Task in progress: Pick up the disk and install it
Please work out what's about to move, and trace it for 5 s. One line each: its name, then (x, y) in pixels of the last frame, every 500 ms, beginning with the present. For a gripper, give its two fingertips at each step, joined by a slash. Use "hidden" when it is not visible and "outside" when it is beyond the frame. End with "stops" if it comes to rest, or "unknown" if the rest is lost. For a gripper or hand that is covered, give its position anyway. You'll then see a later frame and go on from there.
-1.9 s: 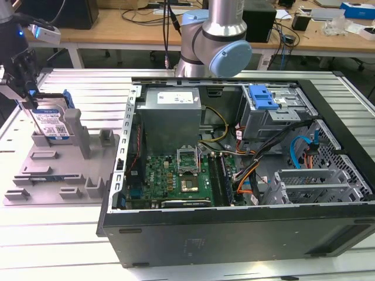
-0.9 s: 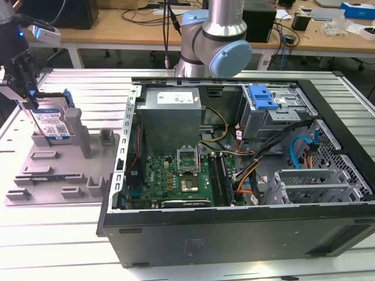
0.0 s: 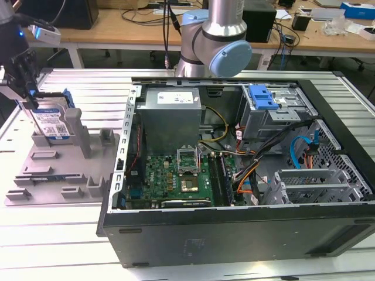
hard drive in blue caddy: (50, 118) (49, 116) (47, 112) (45, 107) (42, 101) (40, 94) (36, 85) (33, 75) (29, 64) (25, 53) (22, 44)
gripper: (41, 102)/(38, 110) (41, 101)/(37, 108) (39, 97)/(35, 104) (36, 90)/(32, 97) (32, 81)/(28, 88) (29, 74)/(25, 81) (25, 64)/(20, 71) (20, 54)/(15, 61) (14, 42)/(9, 49) (7, 27)/(1, 33) (4, 21)/outside

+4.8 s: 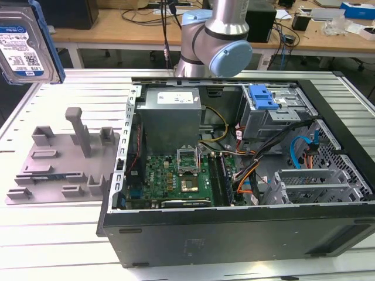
hard drive in blue caddy: (22, 44) (22, 44) (23, 45) (25, 47) (28, 49) (31, 51) (37, 53) (46, 55) (55, 58) (64, 60) (78, 62)
gripper: (4, 21)/outside (4, 20)/outside (5, 20)/outside (6, 20)/outside (8, 22)/(2, 29) (15, 25)/(8, 32) (23, 28)/(17, 35) (33, 30)/(27, 38) (43, 32)/(38, 40) (55, 34)/(51, 42) (66, 36)/(62, 44)

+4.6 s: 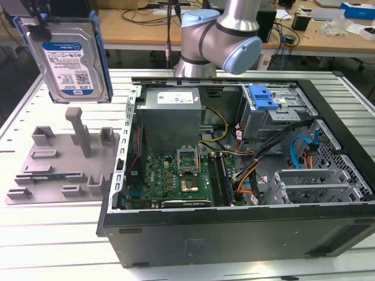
hard drive in blue caddy: (66, 61) (80, 63) (94, 65) (109, 66) (123, 68) (137, 70) (151, 72) (163, 75) (176, 79) (189, 82) (202, 86)
gripper: (59, 35)/(54, 43) (70, 36)/(66, 44) (85, 38)/(82, 46) (103, 40)/(101, 48) (117, 41)/(115, 50) (128, 43)/(127, 51) (143, 44)/(142, 53) (156, 47)/(156, 56) (166, 49)/(167, 59) (178, 52)/(179, 62) (194, 57)/(197, 67)

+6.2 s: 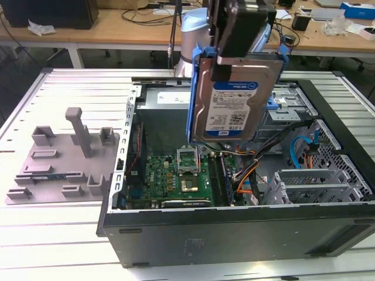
hard drive in blue caddy: (233, 98) (245, 104) (252, 108) (252, 109) (253, 109) (253, 110) (254, 110) (259, 113) (265, 116) (272, 119) (281, 121)
gripper: (223, 66)/(228, 77) (237, 73)/(242, 85) (242, 75)/(247, 87) (242, 75)/(248, 87) (242, 75)/(248, 87) (242, 75)/(248, 87) (244, 77)/(249, 89) (247, 80)/(252, 92) (254, 82)/(260, 95) (262, 85)/(268, 98) (272, 87)/(279, 101)

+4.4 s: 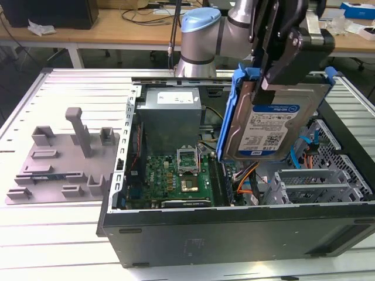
hard drive in blue caddy: (271, 119) (280, 121) (291, 123) (307, 125) (325, 127) (335, 128) (343, 129) (345, 130) (348, 130) stops
gripper: (260, 84)/(266, 98) (270, 87)/(276, 100) (280, 88)/(286, 102) (300, 90)/(308, 103) (318, 92)/(327, 106) (329, 93)/(338, 107) (336, 94)/(346, 107) (340, 94)/(351, 108) stops

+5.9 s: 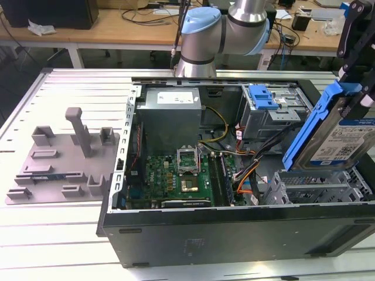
hard drive in blue caddy: (349, 131) (348, 131) (348, 132) (348, 133) (348, 136) (348, 137) (348, 138) (347, 140) (346, 142) (344, 145) (343, 148)
gripper: (340, 95)/(351, 109) (339, 95)/(351, 109) (339, 96)/(350, 110) (339, 98)/(349, 112) (339, 100)/(350, 114) (339, 102)/(350, 116) (339, 103)/(350, 117) (338, 104)/(349, 119) (337, 106)/(348, 120) (336, 111)/(346, 125) (333, 114)/(343, 128)

